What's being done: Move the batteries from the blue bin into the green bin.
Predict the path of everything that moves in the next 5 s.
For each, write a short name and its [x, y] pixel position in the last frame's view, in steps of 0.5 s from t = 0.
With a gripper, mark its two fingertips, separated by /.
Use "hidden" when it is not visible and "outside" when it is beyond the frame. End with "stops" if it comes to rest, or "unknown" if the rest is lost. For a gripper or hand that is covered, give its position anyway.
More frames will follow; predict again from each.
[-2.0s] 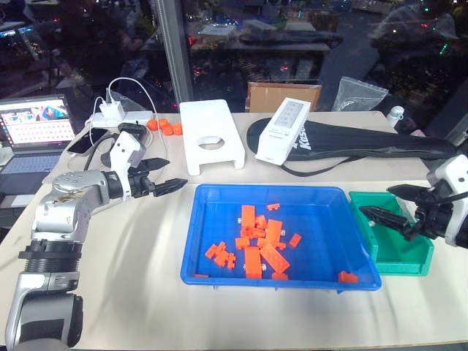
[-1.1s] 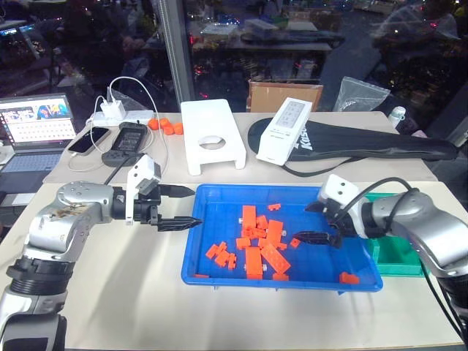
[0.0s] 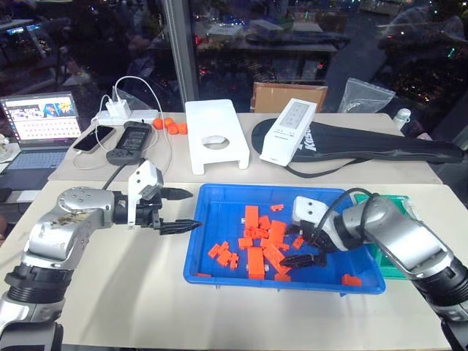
large orange block: [277, 259] [279, 260] [282, 254] [308, 252] [328, 252] [336, 252] stops
large orange block: [276, 234] [277, 231] [286, 229] [286, 228] [286, 228] [287, 229] [290, 229] [294, 229] [298, 229] [314, 235] [330, 242]
small orange block: [298, 242] hidden hidden [300, 242] [300, 244] [301, 245] [304, 247] [305, 248] [308, 249] stops
right black gripper: [285, 233]/[279, 263] [279, 246]/[273, 276] [290, 245]/[283, 261] [296, 233]/[288, 251] [290, 221]/[280, 239] [287, 219]/[277, 238] [294, 218]/[284, 238] [298, 219]/[289, 242] [300, 222]/[292, 241] [294, 217]/[285, 237] [289, 212]/[278, 233]

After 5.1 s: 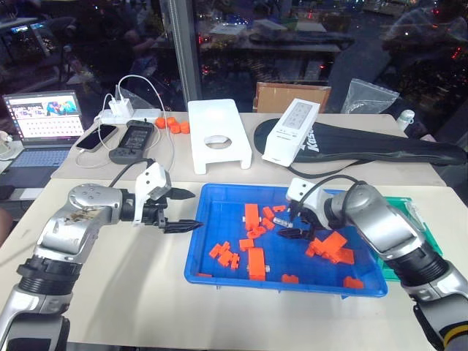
silver battery: [283, 223] [295, 216] [324, 210] [389, 221] [376, 249] hidden hidden hidden hidden hidden hidden
silver battery: [258, 268] [258, 268] [258, 268] [255, 268] [255, 268] [259, 268] [259, 268] [260, 268] [261, 267] [263, 263] [265, 260]
large orange block: [257, 262] [257, 262] [256, 262] [253, 261] [253, 261] [257, 262] [257, 262] [257, 262] [274, 250] [288, 233] [301, 217]
small orange block: [246, 244] [246, 244] [246, 244] [243, 244] [243, 244] [247, 244] [247, 244] [247, 244] [251, 243] [256, 242] [260, 241]
left black gripper: [195, 196]/[203, 224] [201, 187]/[209, 216] [213, 176]/[220, 207] [233, 176]/[238, 207] [225, 177]/[232, 206] [212, 186]/[219, 216] [211, 190]/[218, 220] [208, 193]/[215, 223] [207, 194]/[214, 224] stops
right black gripper: [288, 211]/[277, 233] [298, 208]/[290, 222] [326, 206]/[321, 213] [395, 205]/[386, 214] [373, 194]/[356, 212] [266, 233]/[267, 262] [256, 231]/[257, 257] [244, 234]/[243, 259] [262, 231]/[258, 255] [280, 220]/[275, 241] [298, 208]/[292, 227]

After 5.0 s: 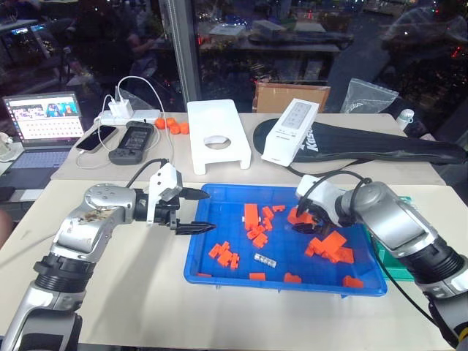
silver battery: [265, 260] [269, 259] [274, 257] [320, 227] [375, 219] [374, 223] [380, 226] [380, 227] [380, 227] hidden [379, 227]
square orange block: [252, 222] [252, 222] [253, 222] [250, 222] [247, 222] [247, 222] [251, 221] [257, 218] [277, 215] [291, 224] [289, 234]
right black gripper: [298, 208]/[292, 227] [288, 223]/[281, 240] [281, 247]/[278, 257] [326, 225]/[322, 231] [372, 207]/[363, 216] [312, 173]/[293, 193] [246, 207]/[237, 223] [249, 211]/[247, 224] [270, 208]/[266, 220] [271, 207]/[263, 223] [245, 203]/[237, 220]

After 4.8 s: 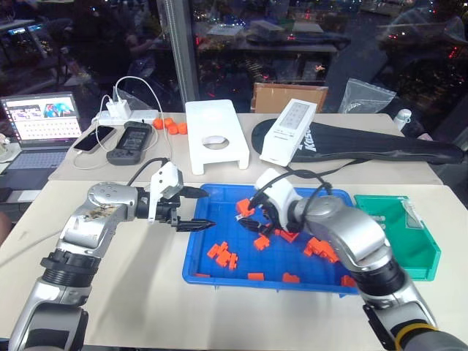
silver battery: [244, 215] [244, 215] [242, 216] [242, 214] [242, 214] [242, 215] [244, 216] [297, 194] [370, 184] [376, 215] [383, 246]
square orange block: [245, 207] [246, 208] [242, 203] [227, 232] [224, 239] stops
left black gripper: [209, 194]/[216, 223] [206, 195]/[213, 224] [207, 195]/[214, 225] [207, 194]/[214, 224] [207, 192]/[215, 221] [206, 191]/[214, 220] [205, 191]/[212, 221] [218, 181]/[224, 211] [227, 172]/[232, 202] [213, 170]/[222, 197] [199, 168]/[212, 193]
right black gripper: [249, 204]/[238, 221] [241, 200]/[235, 219] [240, 195]/[237, 208] [235, 221]/[223, 239] [243, 209]/[229, 227] [243, 203]/[233, 219] [240, 209]/[235, 218] [294, 190]/[289, 197] [368, 175]/[361, 181] [377, 178]/[361, 188] [387, 182]/[362, 195]

